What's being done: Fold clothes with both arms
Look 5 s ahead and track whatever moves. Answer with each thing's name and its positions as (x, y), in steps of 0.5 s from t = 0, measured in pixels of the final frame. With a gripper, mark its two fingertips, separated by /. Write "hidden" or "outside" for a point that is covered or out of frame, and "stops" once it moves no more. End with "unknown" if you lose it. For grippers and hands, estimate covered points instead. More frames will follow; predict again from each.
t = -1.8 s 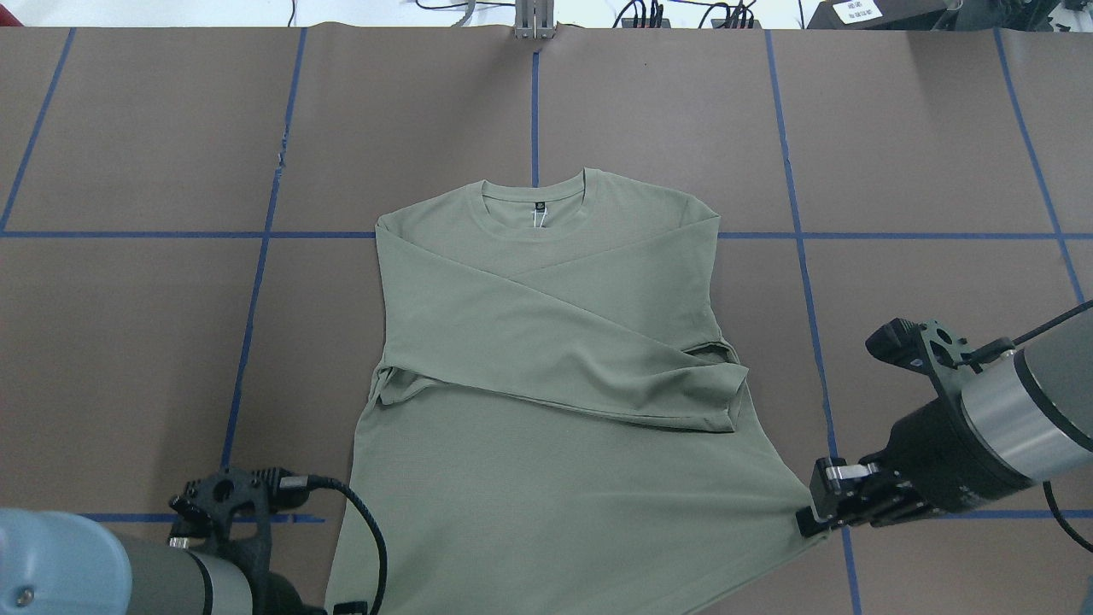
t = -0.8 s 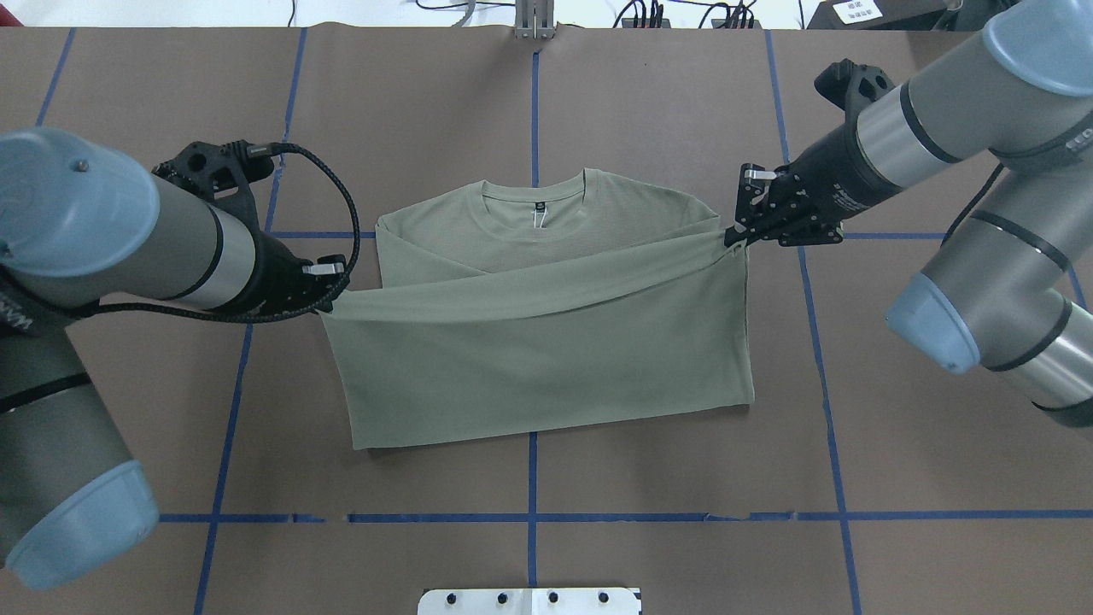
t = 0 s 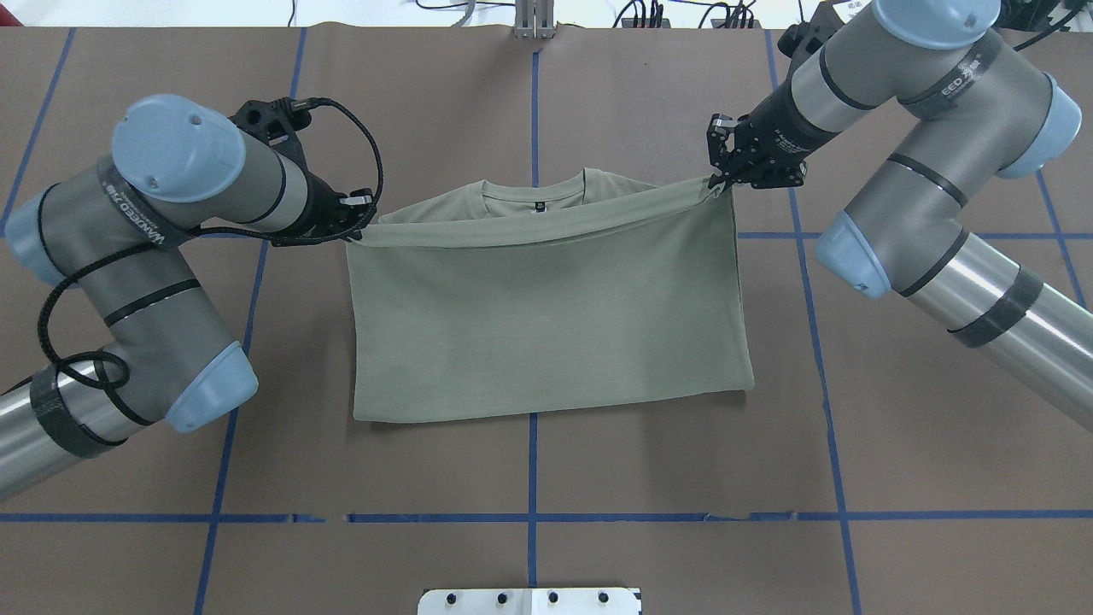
olive green long-sleeve shirt: (546, 302) (542, 296) (543, 296) (545, 296) (546, 296) (546, 296) (546, 296) (550, 297) (566, 304) (581, 310) (604, 325)
robot's left gripper: (352, 233)/(355, 232) (342, 224)/(345, 223) (365, 211)/(368, 210) (374, 208)/(377, 207) (367, 206)/(385, 199) (348, 205)/(406, 181) (352, 202)/(410, 177) stops
robot's right gripper: (712, 185)/(715, 186) (715, 184)/(718, 186) (709, 180)/(712, 182) (709, 183)/(712, 184) (699, 183)/(716, 192) (703, 187)/(756, 213) (718, 296)/(773, 317) (701, 358)/(757, 372) (704, 357)/(744, 367) (728, 355)/(731, 356) (795, 394)/(799, 395)

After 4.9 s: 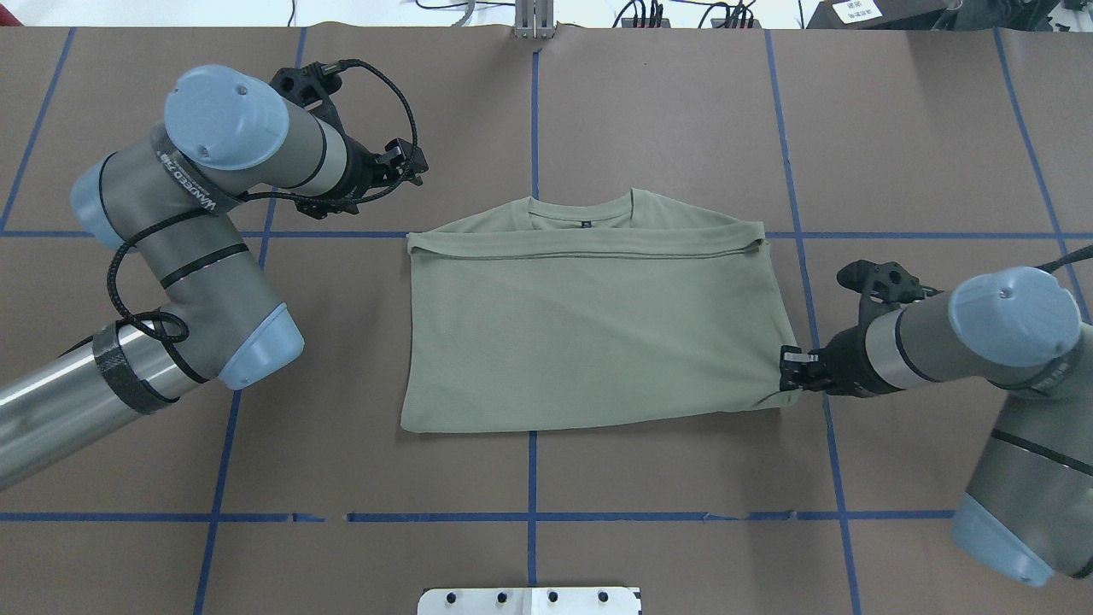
olive green long-sleeve shirt: (594, 316) (666, 377) (710, 444) (710, 444) (710, 444) (710, 444) (710, 444) (710, 444) (710, 444) (710, 444) (678, 422)
robot's left gripper: (358, 205)/(416, 180) (363, 208)/(422, 183) (359, 210)/(418, 185) (384, 239)/(444, 216) (432, 356)/(491, 331) (467, 453)/(525, 419) (471, 449)/(524, 416) (471, 446)/(520, 416) (480, 446)/(518, 422) (498, 435)/(500, 433) (467, 354)/(469, 352)
robot's right gripper: (782, 384)/(786, 385) (835, 498)/(839, 499) outside (816, 597)/(879, 611) (791, 415)/(855, 444) (803, 335)/(862, 371) (805, 326)/(864, 363) (807, 324)/(866, 362) (811, 324)/(870, 362) (816, 321)/(874, 359) (819, 317)/(877, 355)

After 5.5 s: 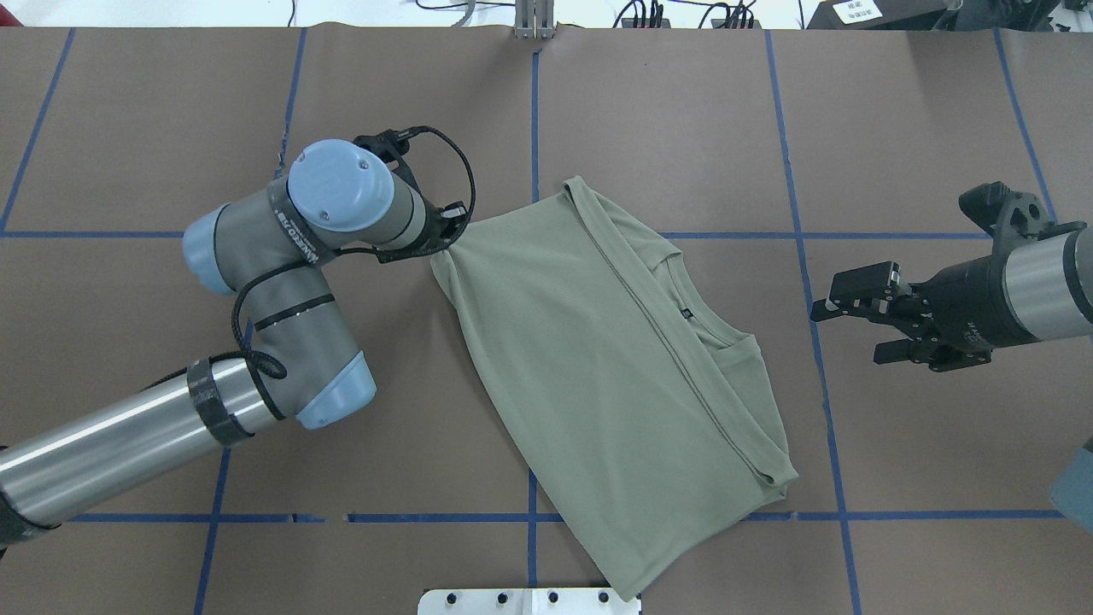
olive green long-sleeve shirt: (617, 376) (564, 312) (559, 288) (557, 278) stops
robot's left gripper: (440, 243)/(442, 242) (428, 156)/(430, 155) (471, 106)/(473, 105) (468, 94)/(481, 89) (426, 76)/(476, 62) (357, 109)/(411, 98) (300, 136)/(355, 127) (290, 144)/(346, 135) (293, 148)/(349, 139) stops
robot's right gripper: (814, 314)/(872, 352) (812, 311)/(869, 349) (817, 313)/(875, 351) (815, 308)/(872, 346) (792, 290)/(851, 324) (700, 256)/(769, 275) (634, 242)/(701, 245) (589, 256)/(651, 250) (597, 274)/(656, 265) (612, 281)/(671, 270) (620, 280)/(678, 267)

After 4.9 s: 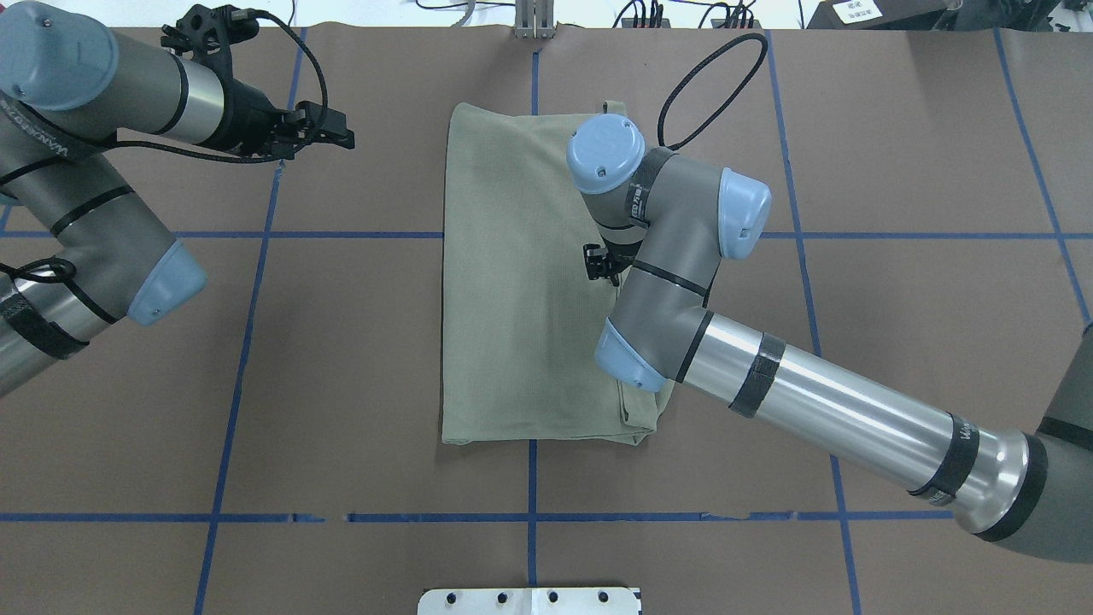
robot's left gripper: (296, 151)/(352, 142) (302, 156)/(357, 147) (310, 159)/(365, 150) (314, 159)/(370, 148) (314, 157)/(370, 147) (316, 155)/(372, 144) (316, 158)/(371, 148) (318, 162)/(374, 152) stops
robot's right gripper: (619, 280)/(677, 268) (633, 273)/(691, 260) (673, 272)/(732, 258) (711, 261)/(772, 244) (656, 278)/(717, 262) (633, 307)/(694, 293) (633, 328)/(693, 314) (653, 339)/(714, 325) (672, 372)/(735, 357) (675, 371)/(739, 356) (654, 373)/(717, 357)

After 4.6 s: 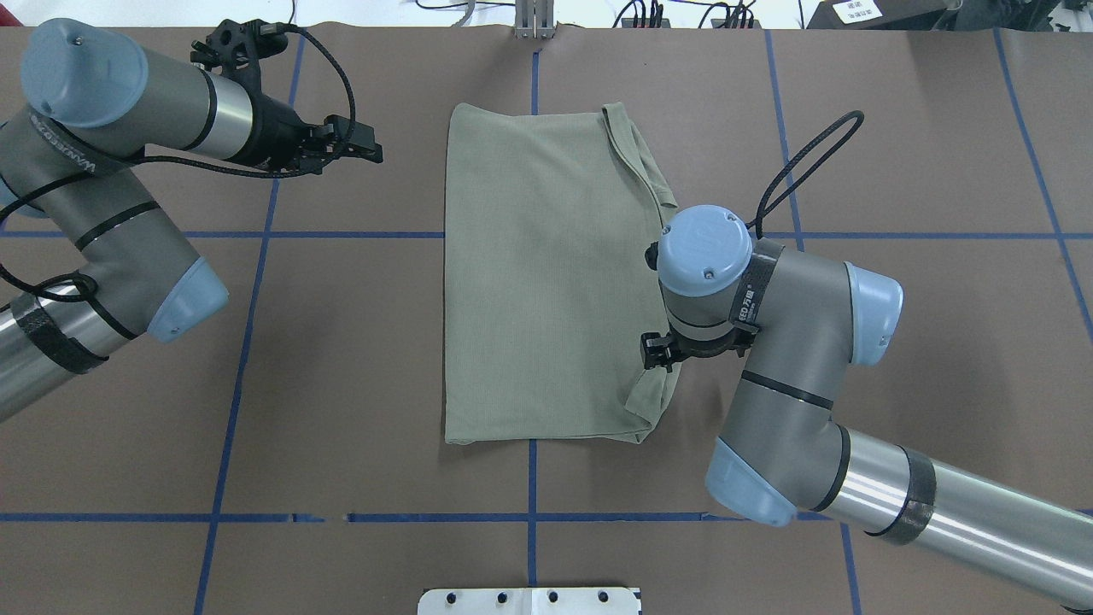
robot's right gripper: (671, 367)/(735, 352) (647, 374)/(710, 358) (638, 365)/(699, 348) (646, 366)/(707, 350) (677, 381)/(740, 367) (672, 373)/(737, 359) (650, 303)/(713, 289) (631, 214)/(689, 200) (623, 182)/(677, 167) (631, 177)/(685, 161) (659, 157)/(713, 140)

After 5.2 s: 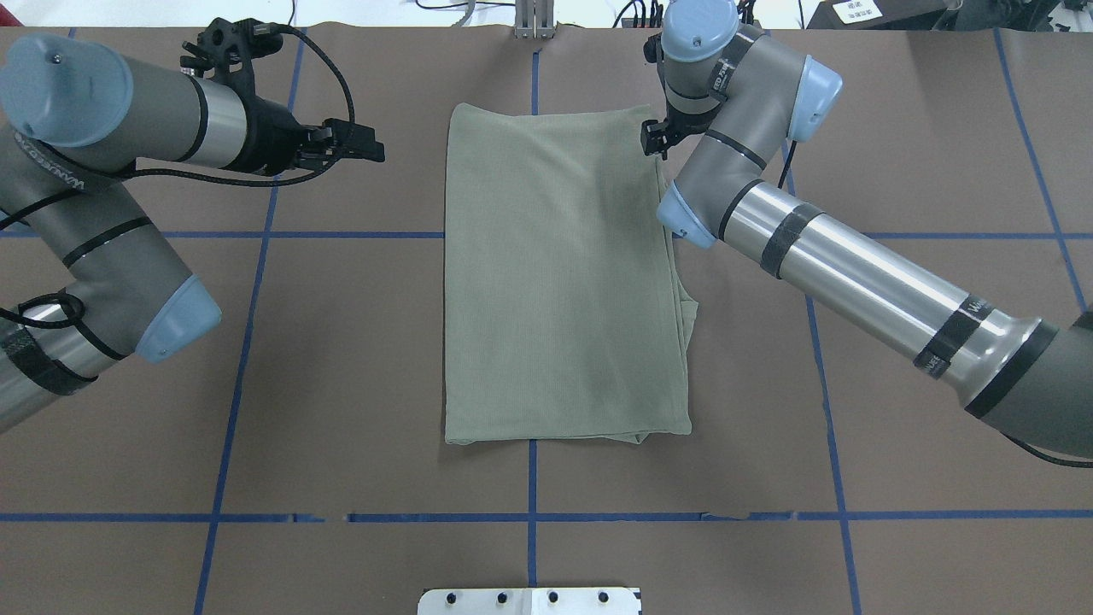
robot's left gripper: (325, 162)/(381, 154) (338, 187)/(394, 177) (387, 307)/(442, 285) (420, 422)/(480, 389) (442, 441)/(499, 409) (441, 440)/(498, 408) (445, 445)/(495, 418) (454, 435)/(487, 417) (457, 427)/(481, 414) (463, 432)/(485, 420) (473, 428)/(479, 425)
robot's right gripper: (664, 154)/(718, 136) (645, 149)/(701, 133) (673, 184)/(735, 174) (705, 213)/(769, 207) (703, 221)/(767, 215) stops

